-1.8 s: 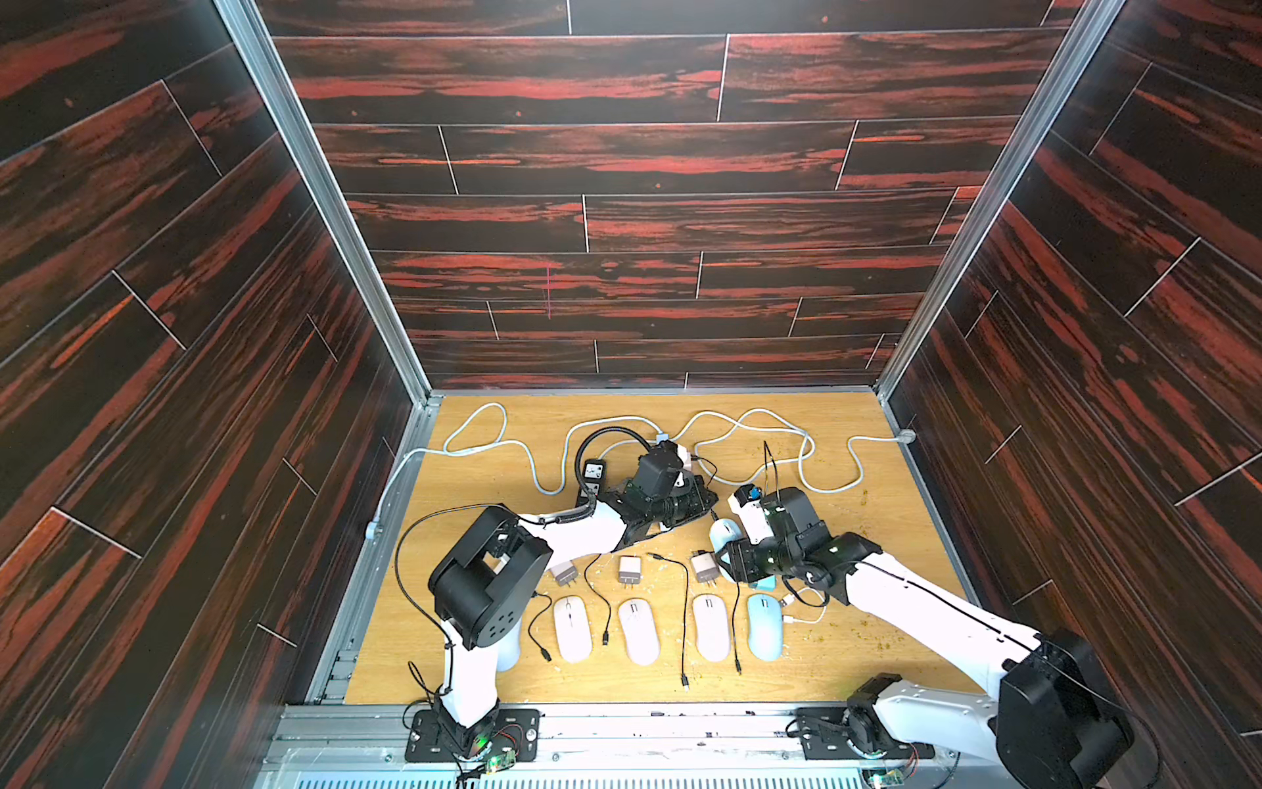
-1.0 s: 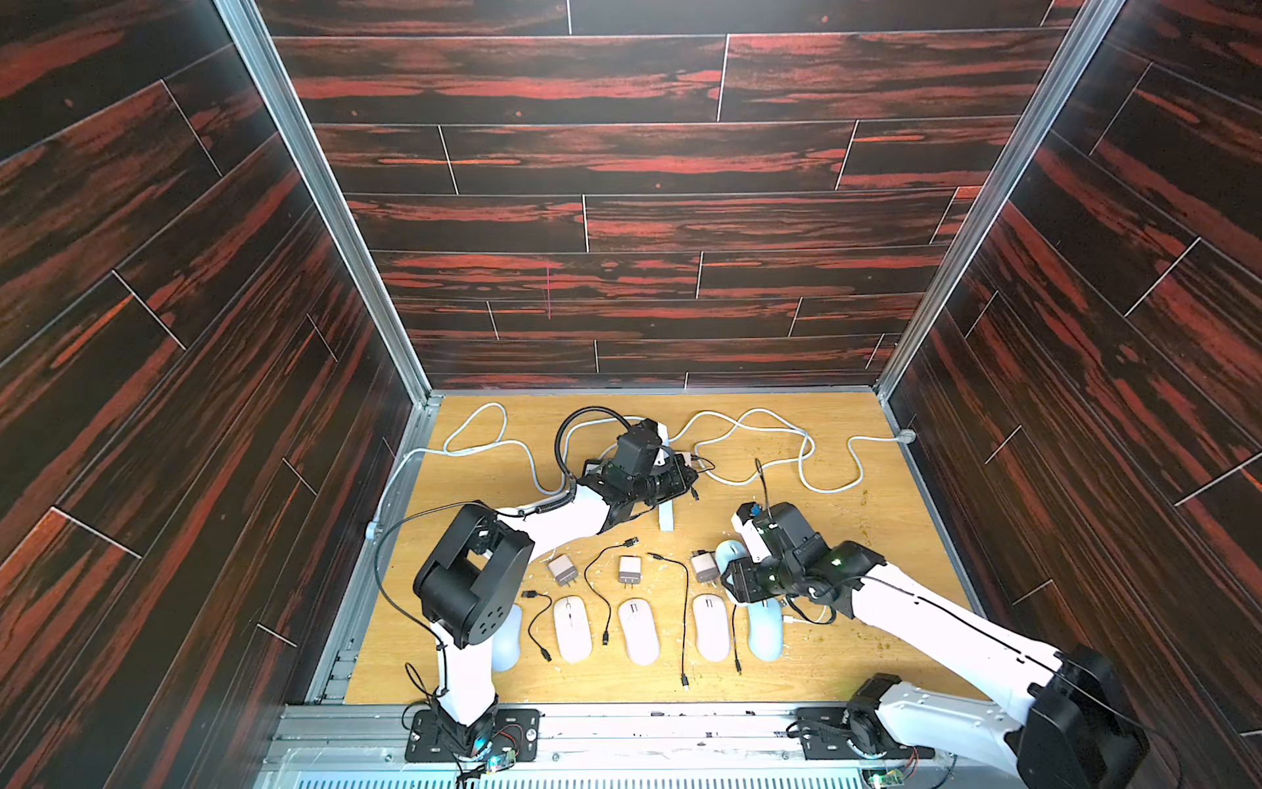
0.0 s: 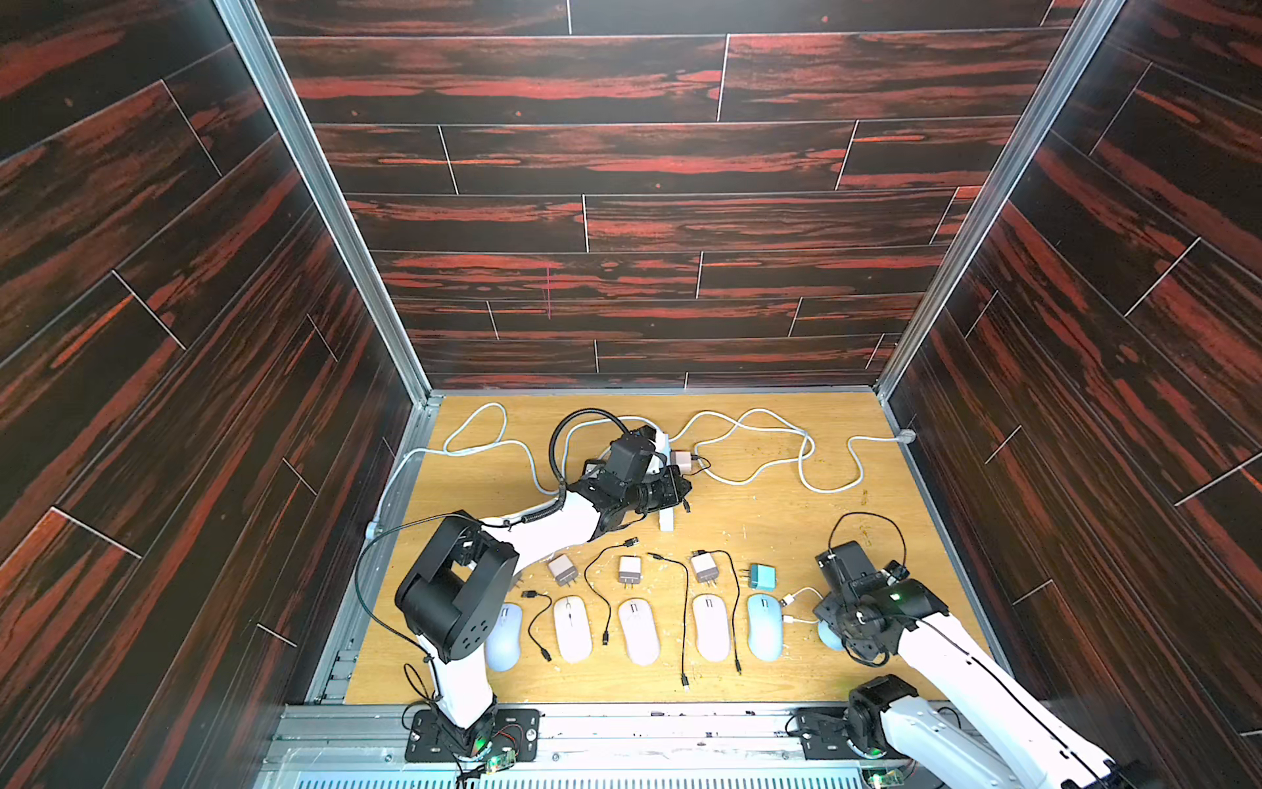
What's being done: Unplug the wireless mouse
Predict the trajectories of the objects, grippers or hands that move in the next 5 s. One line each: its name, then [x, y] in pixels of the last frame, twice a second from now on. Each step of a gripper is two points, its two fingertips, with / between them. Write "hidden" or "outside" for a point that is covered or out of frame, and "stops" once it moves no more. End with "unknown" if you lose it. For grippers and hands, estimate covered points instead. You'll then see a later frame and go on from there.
short black USB cable: [696, 475] [696, 475] [696, 475] [693, 480] [689, 484] [686, 487] [686, 488] [684, 489] [684, 492] [680, 509] [680, 509]
robot's left gripper: [690, 487]/[691, 486] [689, 487]/[690, 487] [688, 490]/[689, 489] [688, 496]/[689, 496] [678, 510]/[679, 510] [675, 515]/[676, 515] [675, 515]/[676, 515] [675, 515]/[676, 515] [675, 513]/[676, 513] [629, 492]/[665, 490] [635, 497]/[667, 496]
robot's right gripper: [832, 607]/[857, 630] [833, 625]/[858, 650] [829, 618]/[866, 652] [830, 567]/[867, 602] [735, 480]/[758, 496] [706, 463]/[721, 479] [687, 451]/[699, 467] [674, 457]/[681, 470] [670, 458]/[674, 467] stops

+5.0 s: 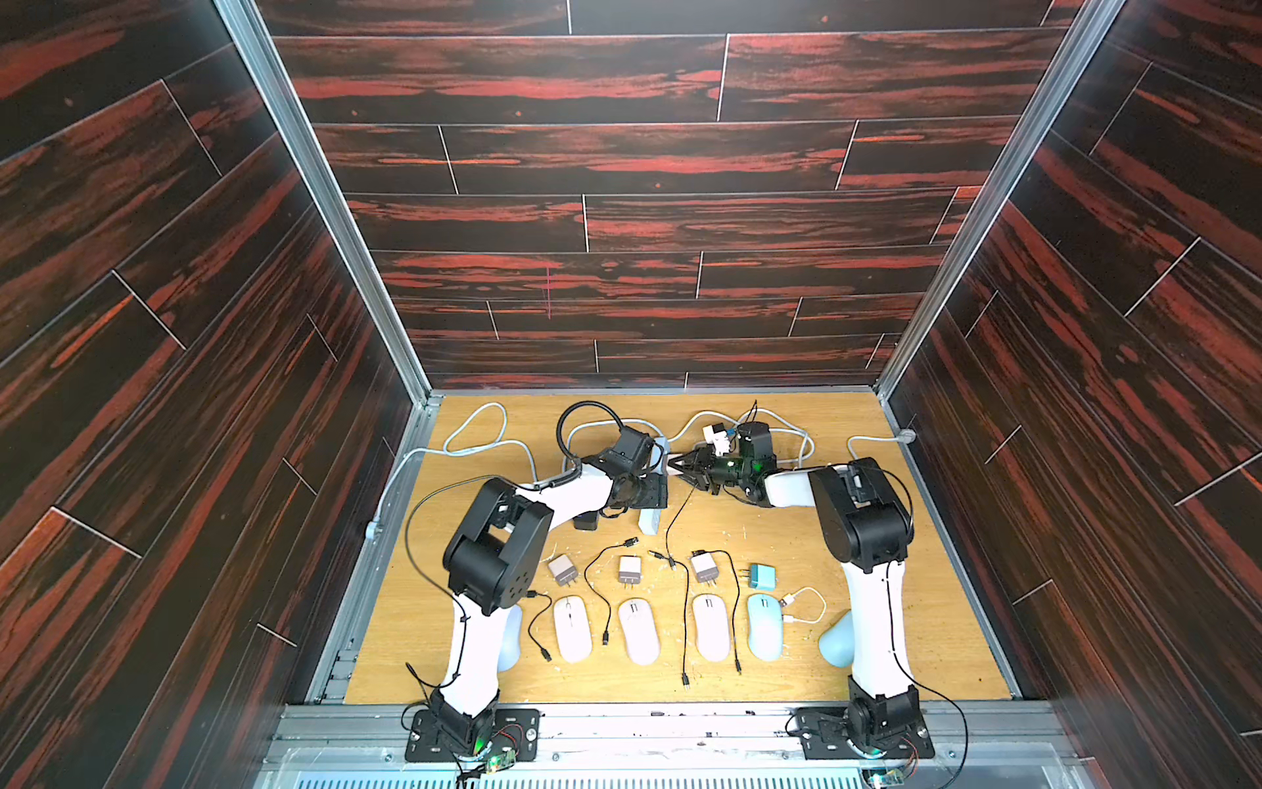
pink USB charger: [676, 466] [676, 466] [680, 464] [683, 440] [678, 428] [683, 430] [691, 428] [706, 430] [723, 435] [740, 440] [757, 446]
short black USB cable: [680, 509] [680, 509] [682, 509] [689, 490] [692, 475] [695, 474] [699, 472] [717, 473] [736, 479] [755, 486] [773, 493]
white power strip: [653, 485] [653, 485] [659, 487] [662, 466] [659, 456] [664, 456] [652, 457] [641, 461] [646, 469] [655, 478] [665, 487]
robot's left gripper: [635, 497]/[667, 496] [645, 491]/[661, 490] [654, 493]/[665, 491] [658, 468]/[669, 467] [654, 463]/[666, 462] [658, 460]/[669, 459] [656, 463]/[668, 462] [633, 467]/[644, 464] [649, 492]/[660, 489] [652, 492]/[667, 487] [633, 481]/[668, 473]
robot's right gripper: [669, 457]/[672, 463] [668, 457]/[671, 463] [674, 457]/[678, 462] [679, 431]/[686, 436] [676, 422]/[684, 426] [681, 421]/[690, 425] [683, 424]/[691, 428] [706, 419]/[715, 423] [733, 429]/[744, 432] [755, 442]/[767, 445] [759, 442]/[771, 444]

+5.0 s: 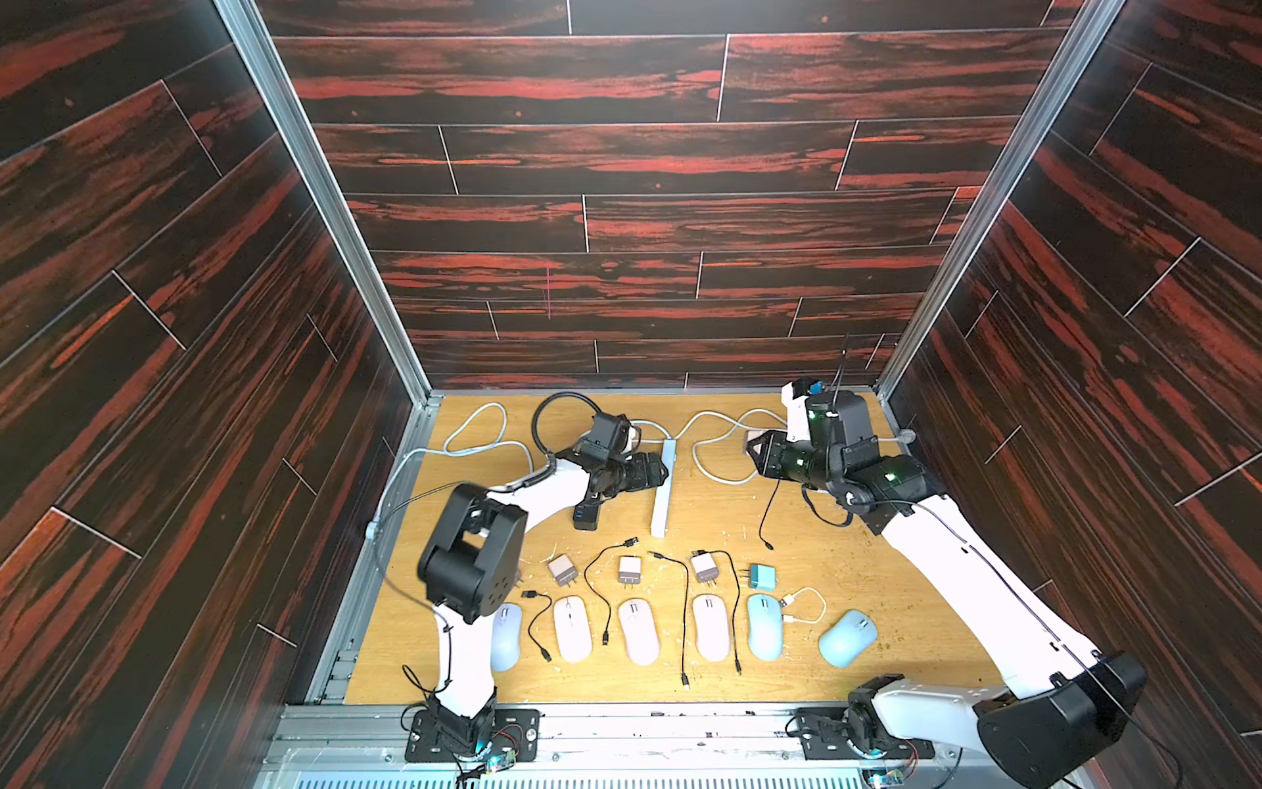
pink USB charger: [757, 446] [736, 447] [717, 455] [706, 469] [703, 477] stops
short black USB cable: [773, 493] [761, 493] [748, 499] [737, 512] [730, 519] [728, 521] [733, 499] [734, 497] [731, 504] [734, 507] [752, 501]
robot's left gripper: [633, 481]/[668, 473] [619, 428]/[660, 446] [672, 446]/[695, 498] [685, 447]/[705, 496] [692, 453]/[708, 496] [695, 463]/[704, 487] stops
robot's right gripper: [759, 442]/[771, 444] [746, 436]/[756, 436] [716, 457]/[724, 455] [703, 472]/[710, 470] [697, 476]/[704, 475] [693, 478]/[700, 477] [715, 457]/[737, 452] [711, 462]/[724, 458] stops

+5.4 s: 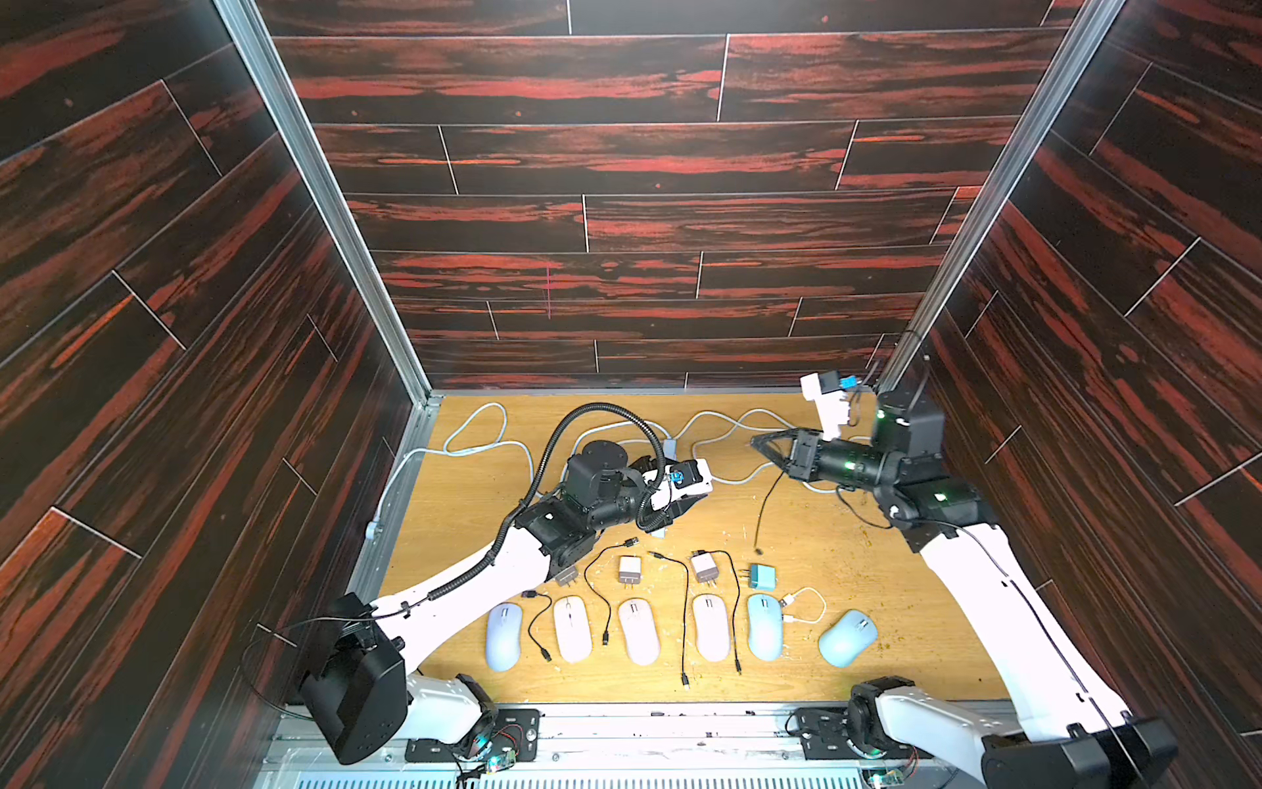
pink USB charger: [700, 485] [691, 487] [687, 487] [686, 487] [687, 488] [691, 490] [702, 495] [702, 498] [701, 498] [711, 495] [757, 506]
short black USB cable: [767, 495] [816, 546] [862, 559] [890, 553] [900, 575] [909, 595] stops
robot's left gripper: [697, 471]/[706, 496] [687, 474]/[699, 497] [680, 474]/[693, 496] [679, 474]/[692, 496] [679, 477]/[691, 499] [681, 481]/[695, 501] [698, 480]/[710, 500] [695, 493]/[703, 517] [692, 489]/[701, 513] [689, 489]/[698, 512] [643, 449]/[682, 488]
robot's right gripper: [762, 439]/[765, 439] [821, 478]/[827, 480] [911, 525]/[918, 527] [962, 499]/[970, 502] [927, 542]/[936, 544] [906, 535]/[938, 547] [814, 479]/[838, 492] [721, 477]/[736, 476] [690, 488]/[703, 486] [689, 490]/[695, 489] [777, 485]/[786, 489]

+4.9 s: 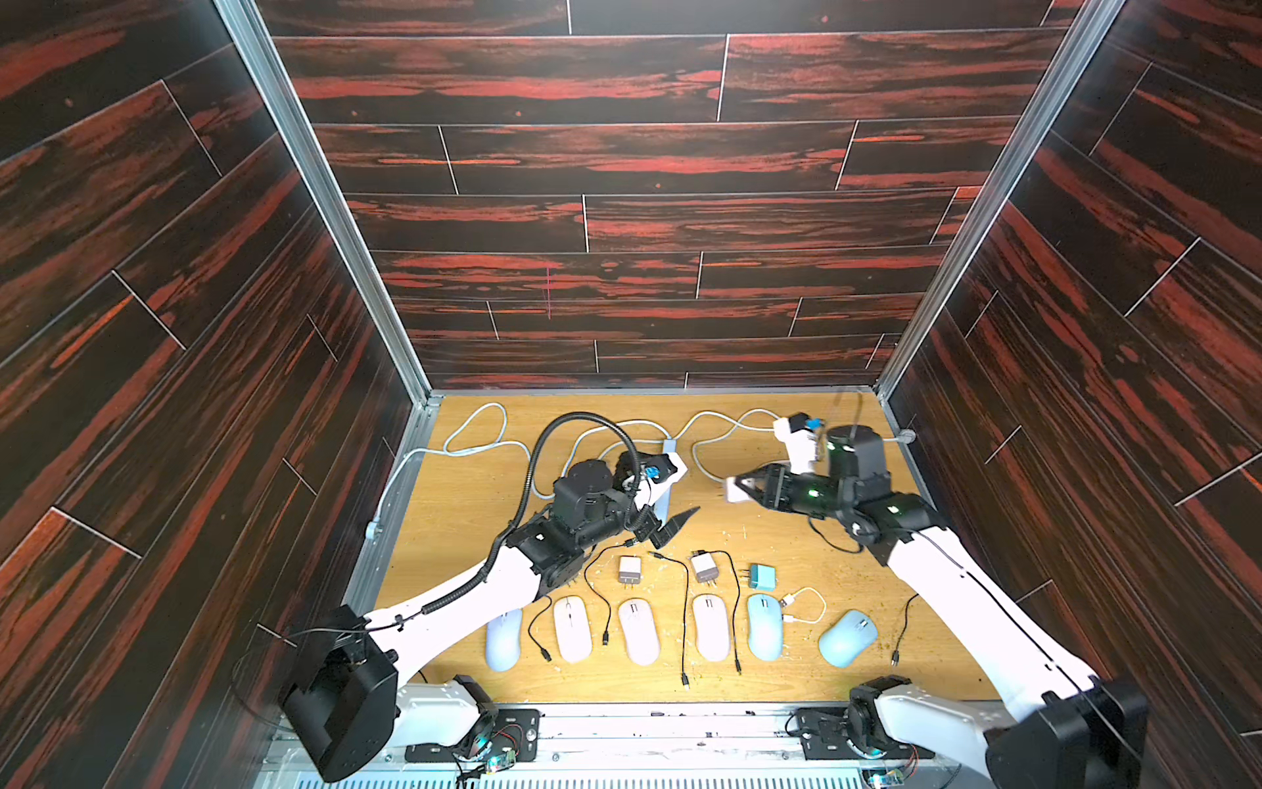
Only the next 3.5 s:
pink USB charger: [738, 489] [812, 552] [828, 568] [838, 580] stops
robot's left gripper: [664, 459]/[696, 506] [599, 443]/[645, 458] [595, 444]/[642, 456] [595, 445]/[641, 457] [586, 444]/[633, 454] [500, 464]/[550, 456] [462, 493]/[512, 483] [463, 509]/[510, 500]
robot's right gripper: [743, 477]/[751, 478] [820, 540]/[829, 548] [849, 563]/[858, 573] [848, 566]/[863, 586] [857, 538]/[884, 573] [889, 478]/[928, 509] [867, 488]/[912, 510] [833, 495]/[878, 504]

